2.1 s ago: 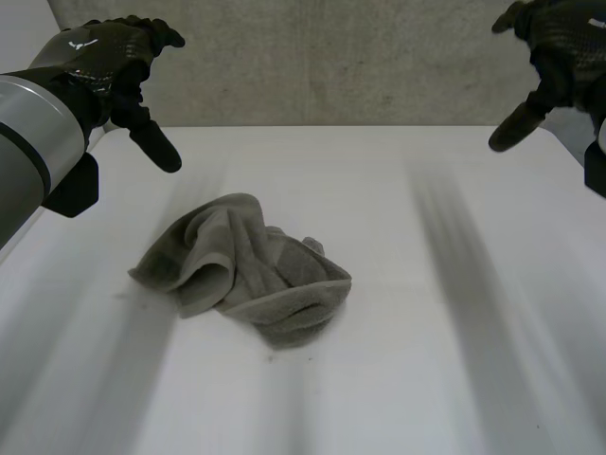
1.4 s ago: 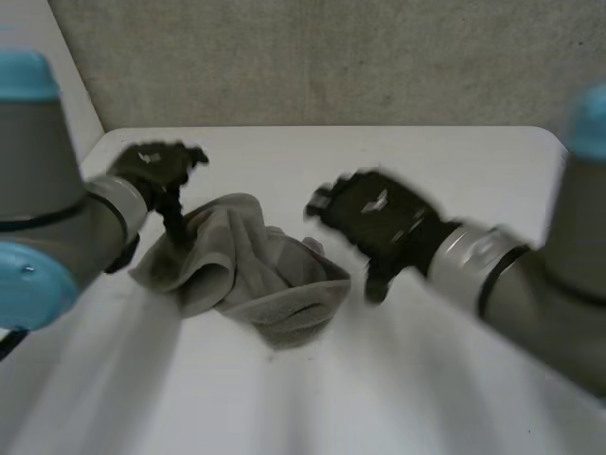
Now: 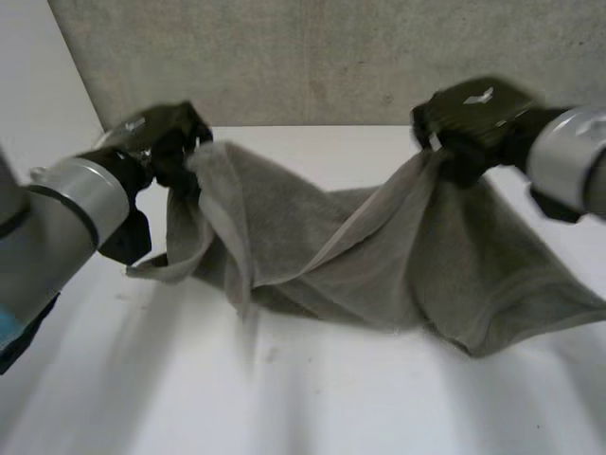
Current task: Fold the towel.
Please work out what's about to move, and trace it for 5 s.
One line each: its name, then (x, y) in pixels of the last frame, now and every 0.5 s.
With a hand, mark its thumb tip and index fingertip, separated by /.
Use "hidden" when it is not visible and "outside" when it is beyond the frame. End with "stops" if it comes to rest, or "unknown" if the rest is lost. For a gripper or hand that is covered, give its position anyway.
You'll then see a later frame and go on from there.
gray towel: (365, 251) (244, 266) (287, 282) (287, 282) (287, 282) (285, 274) (280, 109) (289, 164) (300, 239) stops
left robot hand: (192, 194)/(207, 138) (157, 210)/(161, 178) (156, 202)/(151, 122) (198, 293)/(229, 207) (207, 294)/(232, 230) (212, 270)/(229, 221) (167, 59)/(182, 44) (176, 182)/(196, 153) (188, 293)/(211, 255) (184, 296)/(208, 256) (193, 286)/(212, 245)
right robot hand: (452, 177)/(423, 144) (287, 281)/(261, 245) (375, 211)/(346, 119) (419, 298)/(390, 229) (404, 309)/(383, 265) (401, 282)/(382, 258) (429, 70)/(414, 51) (443, 202)/(411, 151) (434, 295)/(398, 241) (412, 283)/(387, 242) (426, 271)/(401, 246)

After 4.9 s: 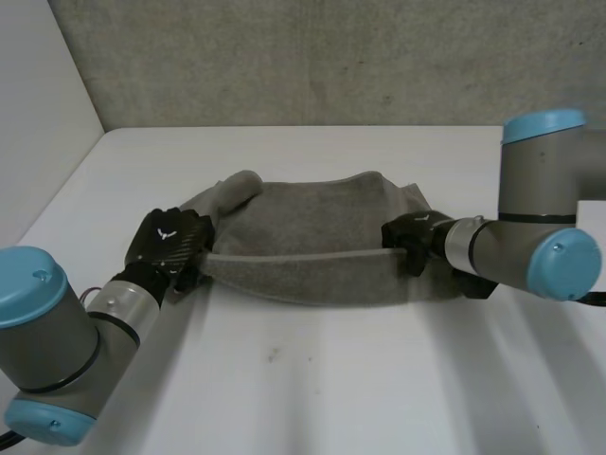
gray towel: (303, 241) (306, 241) (330, 243) (336, 247) (336, 248) (344, 239) (346, 243) (336, 248) (321, 251) (312, 251) (312, 248)
left robot hand: (187, 286)/(208, 246) (213, 287)/(224, 238) (204, 289)/(220, 250) (215, 288)/(232, 248) (237, 283)/(252, 250) (211, 260)/(223, 226) (163, 205)/(178, 173) (153, 218)/(170, 187) (170, 279)/(189, 249) (178, 316)/(202, 271) (191, 313)/(212, 262)
right robot hand: (413, 271)/(387, 246) (476, 270)/(456, 246) (505, 258)/(488, 235) (509, 260)/(490, 238) (505, 266)/(487, 244) (512, 250)/(497, 229) (560, 174)/(538, 148) (553, 186)/(528, 156) (503, 266)/(479, 232) (477, 305)/(454, 271) (483, 307)/(460, 269)

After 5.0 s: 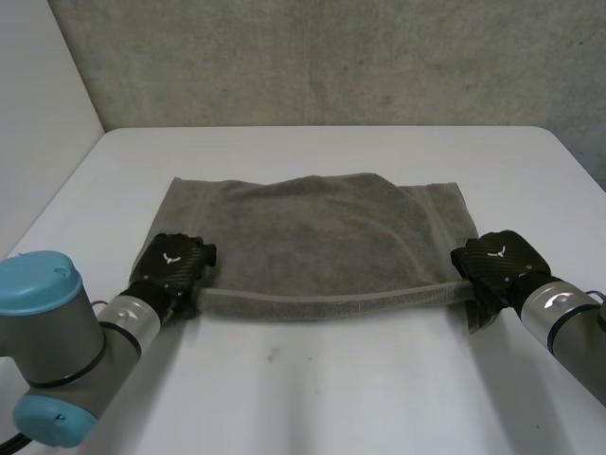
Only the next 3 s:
gray towel: (312, 248) (312, 248) (324, 260) (344, 267) (344, 251) stops
left robot hand: (191, 313)/(212, 262) (155, 306)/(169, 261) (130, 324)/(156, 275) (137, 288)/(162, 250) (175, 222)/(193, 179) (178, 219)/(200, 149) (171, 221)/(195, 145)
right robot hand: (483, 307)/(460, 269) (489, 305)/(466, 271) (513, 314)/(484, 280) (525, 284)/(492, 254) (489, 216)/(462, 185) (484, 208)/(455, 166) (500, 210)/(471, 152)

